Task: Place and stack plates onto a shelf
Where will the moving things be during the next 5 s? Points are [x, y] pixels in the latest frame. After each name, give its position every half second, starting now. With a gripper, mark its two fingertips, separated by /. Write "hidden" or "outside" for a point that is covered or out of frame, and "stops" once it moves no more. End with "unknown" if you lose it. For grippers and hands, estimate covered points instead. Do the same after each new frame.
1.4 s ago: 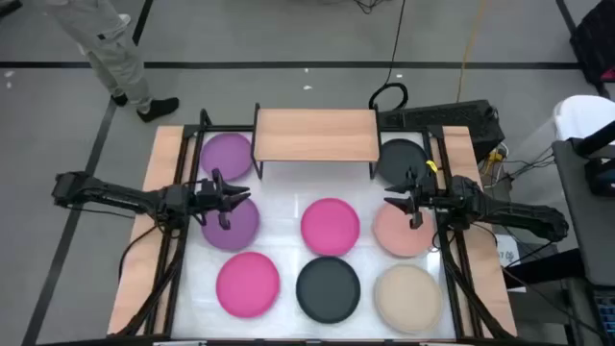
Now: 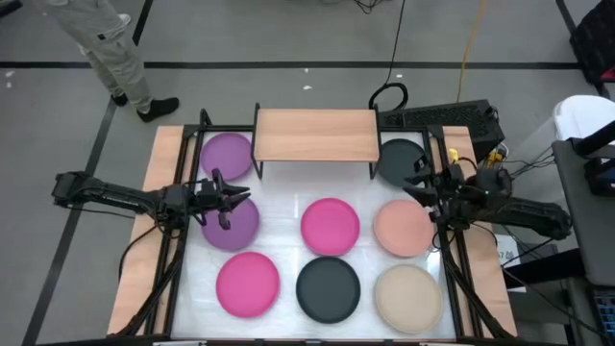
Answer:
peach plate: [404, 228] [404, 228] [404, 228] [402, 226] [399, 221] [396, 216] [386, 214] [361, 222] [352, 179] [341, 136] [343, 133]
robot's right gripper: [400, 187]/[398, 179] [377, 202]/[377, 195] [376, 228]/[377, 220] [380, 242]/[382, 235] [381, 244]/[383, 237] [383, 243]/[385, 238] [380, 241]/[380, 241] [374, 243]/[374, 243] [368, 201]/[368, 201] [341, 163]/[341, 163] [344, 159]/[344, 159]

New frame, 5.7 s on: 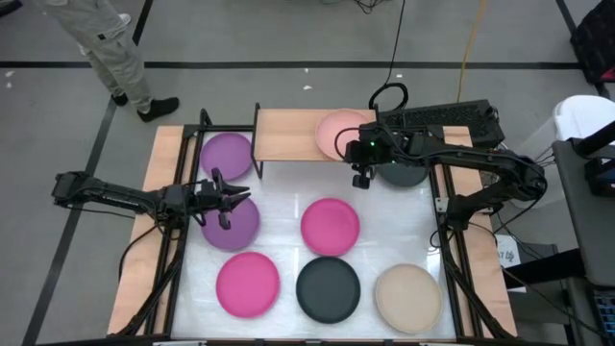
purple plate: [227, 157] [227, 157] [227, 157] [227, 157] [227, 157] [227, 157] [227, 157] [225, 156] [218, 151] [229, 137] [282, 121]
robot's left gripper: [250, 190]/[251, 194] [250, 190]/[251, 194] [252, 179]/[253, 184] [252, 181]/[255, 185] [237, 185]/[240, 188] [238, 175]/[241, 179] [231, 177]/[237, 185] [228, 175]/[234, 182] [230, 178]/[230, 178] [224, 158]/[225, 159] [279, 140]/[279, 141]
robot's right gripper: [344, 161]/[344, 157] [340, 168]/[341, 160] [351, 174]/[351, 165] [372, 189]/[372, 181] stops

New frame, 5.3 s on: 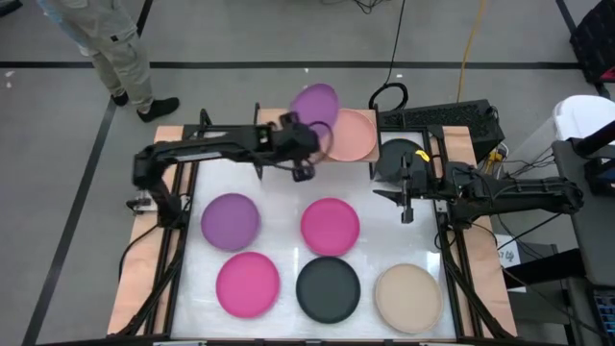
purple plate: [313, 111] [345, 122] [348, 134] stops
dark grey plate: [402, 162] [402, 162] [402, 162] [402, 162] [402, 162] [402, 162] [402, 162] [402, 162] [402, 162] [402, 157] [408, 132]
robot's left gripper: [314, 143]/[314, 143] [334, 150]/[334, 151] [335, 148]/[334, 156] [319, 139]/[322, 153] [295, 167]/[298, 178] [288, 183]/[291, 193] stops
robot's right gripper: [374, 190]/[374, 182] [379, 188]/[379, 180] [380, 188]/[380, 180] [379, 191]/[379, 183] [380, 194]/[379, 186] [375, 188]/[376, 180] [377, 196]/[379, 190] [386, 189]/[392, 178] [390, 184]/[397, 175] [396, 180]/[397, 179] [397, 155]/[397, 155]

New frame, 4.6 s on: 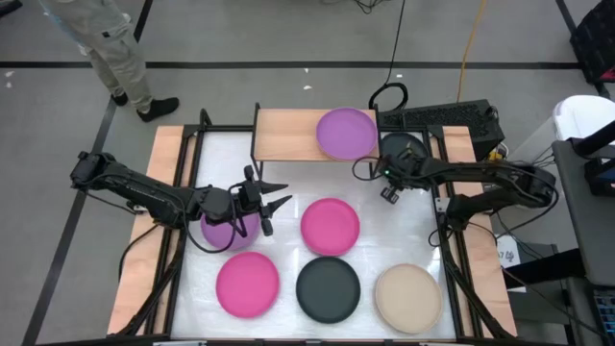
dark grey plate: [403, 156] [409, 126] [387, 122] [358, 124] [345, 135] stops
hot pink plate: [330, 227] [330, 227] [330, 227] [330, 227] [330, 227] [330, 227] [330, 227] [330, 227] [329, 222] [329, 214] [329, 207]
robot's left gripper: [289, 186]/[292, 196] [289, 186]/[292, 196] [289, 183]/[292, 193] [288, 184]/[292, 193] [288, 184]/[292, 193] [289, 197]/[291, 207] [299, 216]/[298, 225] [307, 232]/[304, 240] [306, 235]/[302, 242] [308, 234]/[305, 238] [311, 229]/[310, 229]
robot's right gripper: [396, 178]/[396, 178] [397, 149]/[397, 148] [376, 135]/[376, 135] [355, 155]/[355, 155] [357, 159]/[360, 152] [354, 177]/[356, 168] [355, 197]/[356, 187] [370, 203]/[370, 193] [374, 207]/[374, 196] [374, 207]/[374, 197] [381, 203]/[381, 192]

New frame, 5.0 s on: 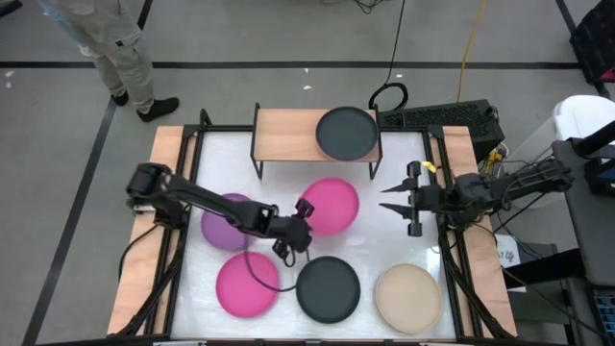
hot pink plate: [329, 207] [333, 181] [338, 156] [343, 135] stops
robot's left gripper: [311, 229]/[310, 229] [311, 196]/[311, 197] [317, 173]/[317, 174] [326, 158]/[326, 158] [333, 146]/[331, 152] [329, 136]/[329, 150] [307, 166]/[306, 175] [288, 194]/[287, 202] [281, 206]/[280, 213] stops
robot's right gripper: [381, 203]/[381, 192] [399, 203]/[398, 192] [399, 204]/[398, 193] [399, 204]/[398, 193] [399, 204]/[398, 193] [400, 202]/[398, 191] [386, 232]/[384, 223] [391, 261]/[389, 254] [395, 266]/[393, 260] [397, 275]/[394, 269] [396, 274]/[394, 268]

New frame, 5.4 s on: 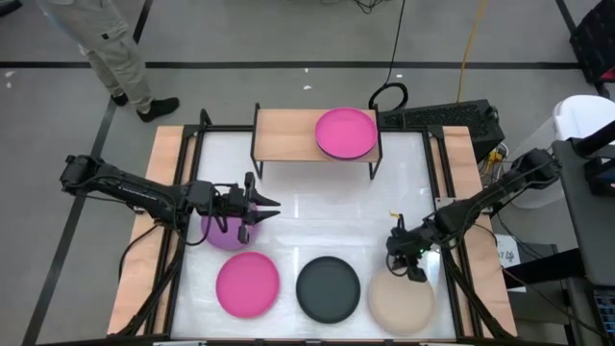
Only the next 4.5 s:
beige plate: [401, 299] [384, 290] [347, 232] [317, 182] [305, 163] [294, 143] [290, 131] [289, 121] [286, 123] [285, 129]
robot's left gripper: [281, 205]/[280, 213] [281, 205]/[280, 212] [281, 198]/[281, 205] [263, 182]/[264, 190] [257, 182]/[259, 189] stops
robot's right gripper: [392, 269]/[392, 269] [378, 261]/[378, 261] [350, 198]/[350, 198] [332, 144]/[332, 144] [311, 123]/[311, 123] [311, 121]/[311, 121] [310, 100]/[310, 100] [310, 100]/[310, 100] [309, 107]/[309, 106] [308, 109]/[309, 107]

